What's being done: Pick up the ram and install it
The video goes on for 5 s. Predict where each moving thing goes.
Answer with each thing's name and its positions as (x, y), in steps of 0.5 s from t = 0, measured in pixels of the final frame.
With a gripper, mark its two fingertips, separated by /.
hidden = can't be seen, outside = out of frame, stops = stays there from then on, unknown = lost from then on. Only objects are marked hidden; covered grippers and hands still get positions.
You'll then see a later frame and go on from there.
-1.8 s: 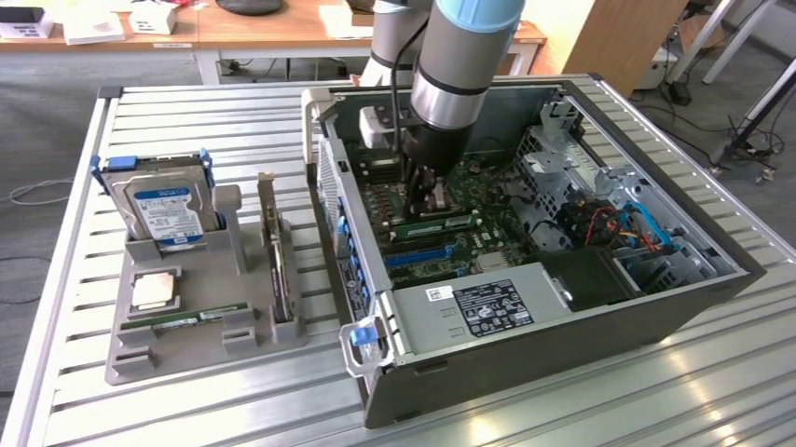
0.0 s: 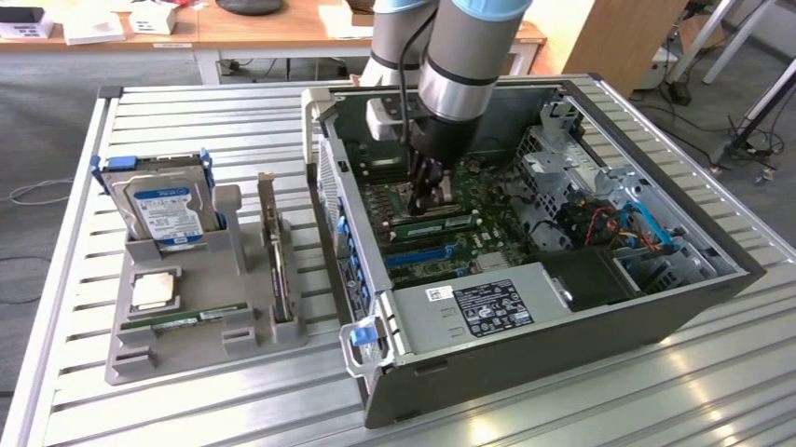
black robot gripper: (417, 215)/(417, 211) (423, 214)/(423, 210) (429, 212)/(429, 209) (435, 211)/(435, 207) (442, 210)/(442, 206) (445, 209)/(445, 205) stops

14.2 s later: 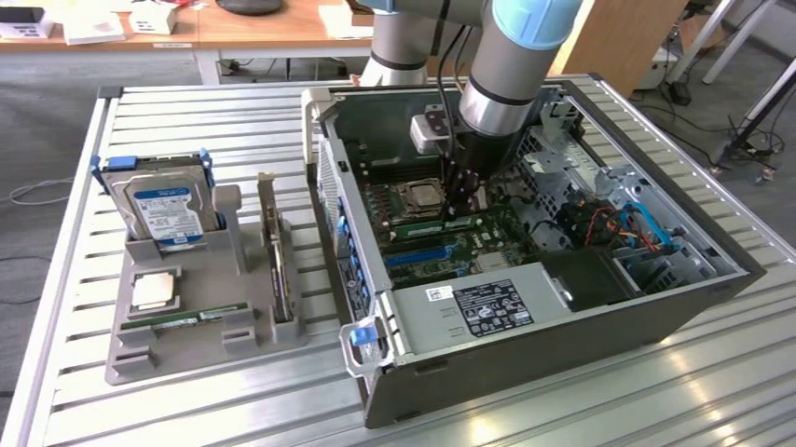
black robot gripper: (448, 222)/(448, 219) (448, 221)/(448, 217) (448, 219)/(448, 215) (449, 217)/(449, 214) (449, 215)/(449, 211) (450, 210)/(450, 207) (451, 206)/(451, 203) (451, 204)/(451, 200) (452, 201)/(452, 198) stops

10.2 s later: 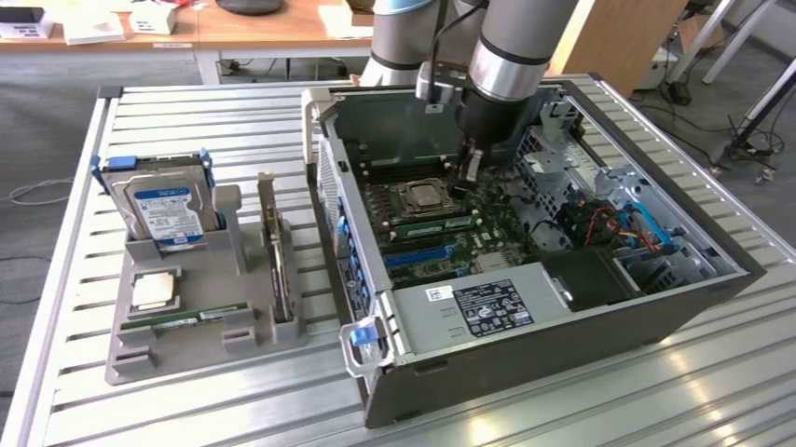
black robot gripper: (458, 196)/(454, 186) (457, 195)/(456, 186) (457, 194)/(457, 186) (457, 193)/(459, 185) (456, 192)/(460, 185) (454, 190)/(462, 186) (451, 187)/(463, 189) (449, 184)/(464, 192) (447, 181)/(464, 194) stops

